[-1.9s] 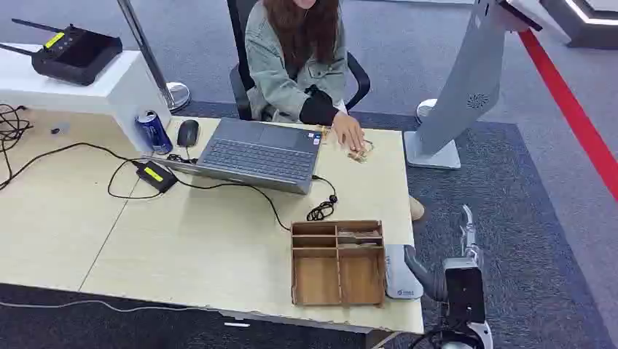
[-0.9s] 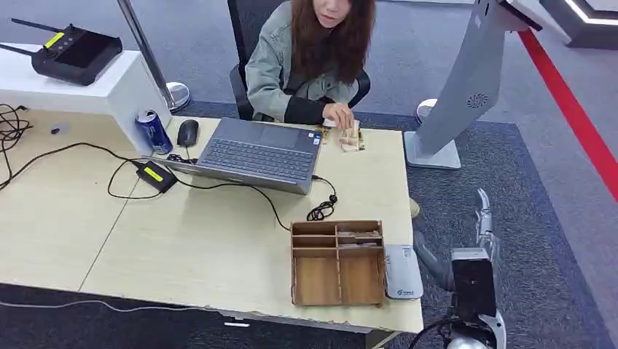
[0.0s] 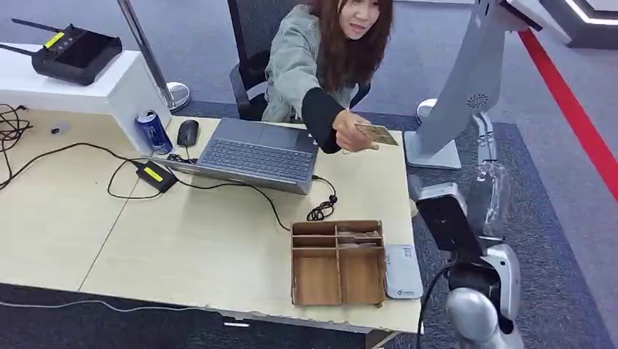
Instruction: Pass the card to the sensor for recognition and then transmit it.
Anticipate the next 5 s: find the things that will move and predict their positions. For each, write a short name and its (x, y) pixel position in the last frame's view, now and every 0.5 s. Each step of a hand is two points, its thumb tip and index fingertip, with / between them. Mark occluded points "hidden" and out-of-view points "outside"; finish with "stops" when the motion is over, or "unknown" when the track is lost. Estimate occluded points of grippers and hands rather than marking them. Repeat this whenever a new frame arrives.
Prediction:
yellow printed card: (376, 134) (382, 160) (384, 159) (380, 162) (402, 194) (452, 217) (439, 237) (428, 244) (416, 250) (405, 256) (456, 199)
robot hand: (413, 177)/(477, 115) (404, 166)/(429, 100) (386, 163)/(393, 134) (378, 167)/(371, 157) (397, 201)/(389, 192) (454, 224)/(442, 215) (436, 243)/(427, 235) (425, 249)/(416, 242) (413, 256)/(405, 249) (402, 262)/(394, 255) (452, 208)/(444, 197)
human hand on the left: (366, 125)/(377, 147) (373, 153)/(383, 160) (373, 156)/(383, 156) (366, 159)/(379, 157) (374, 116)/(376, 122) (324, 13)/(335, 12) (323, 11)/(334, 10) (325, 11)/(335, 9) (326, 11)/(337, 9) (327, 12)/(338, 9) (358, 62)/(374, 53)

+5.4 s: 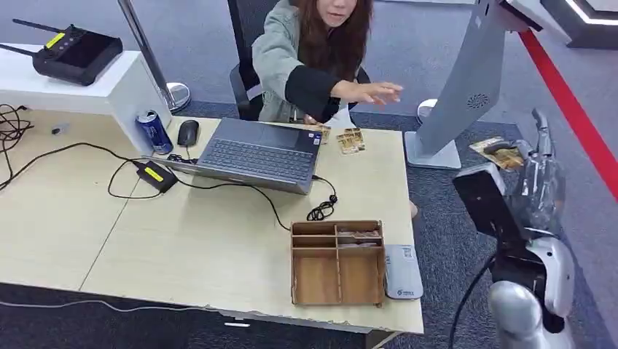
yellow printed card: (497, 153) (452, 112) (387, 118) (376, 132) (364, 146) (355, 157) stops
robot hand: (492, 164)/(485, 149) (446, 123)/(439, 108) (388, 126)/(379, 113) (389, 155)/(389, 120) (389, 183)/(399, 127) (387, 206)/(401, 140) (379, 210)/(380, 180) (375, 224)/(375, 202) (378, 235)/(381, 198) (377, 236)/(380, 201) (369, 241)/(371, 203)
human hand on the left: (383, 103)/(403, 89) (415, 114)/(428, 83) (372, 114)/(389, 104) (354, 114)/(365, 110) (336, 114)/(342, 117) (321, 115)/(322, 122) stops

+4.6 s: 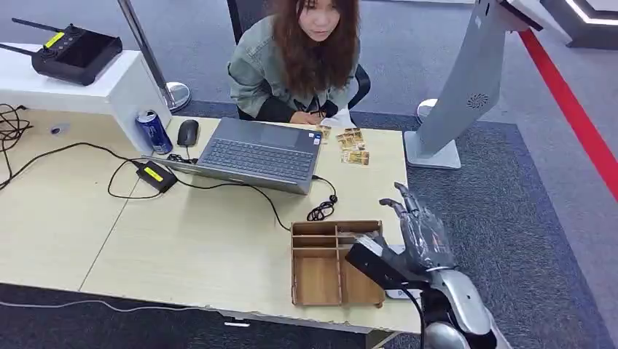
yellow printed card: (359, 234) (359, 234) (359, 234) (359, 234) (359, 234) (359, 234) (361, 236) (364, 238) (368, 235) (388, 219) (410, 186)
robot hand: (376, 237)/(380, 201) (367, 242)/(369, 203) (365, 243)/(365, 210) (360, 247)/(361, 215) (360, 247)/(363, 216) (359, 248)/(365, 217) (365, 245)/(367, 225) (370, 242)/(368, 233) (377, 236)/(373, 229) (398, 216)/(391, 211) (421, 185)/(414, 176)

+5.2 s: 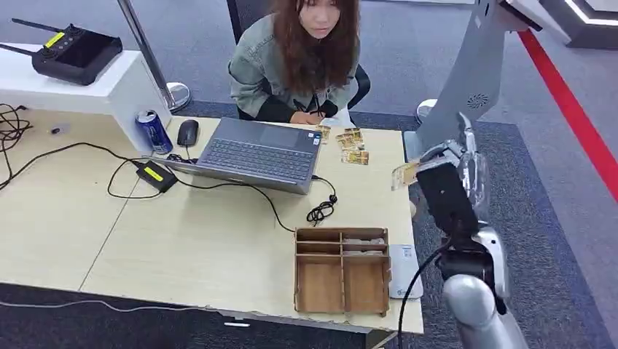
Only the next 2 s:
yellow printed card: (415, 172) (385, 88) (356, 102) (352, 118) (351, 133)
robot hand: (429, 171)/(421, 159) (404, 93)/(398, 73) (372, 105)/(372, 88) (359, 121)/(367, 98) (329, 127)/(362, 79)
human hand on the left: (319, 116)/(321, 122) (311, 87)/(323, 74) (335, 94)/(341, 108) (340, 115)/(353, 112) (341, 112)/(353, 116)

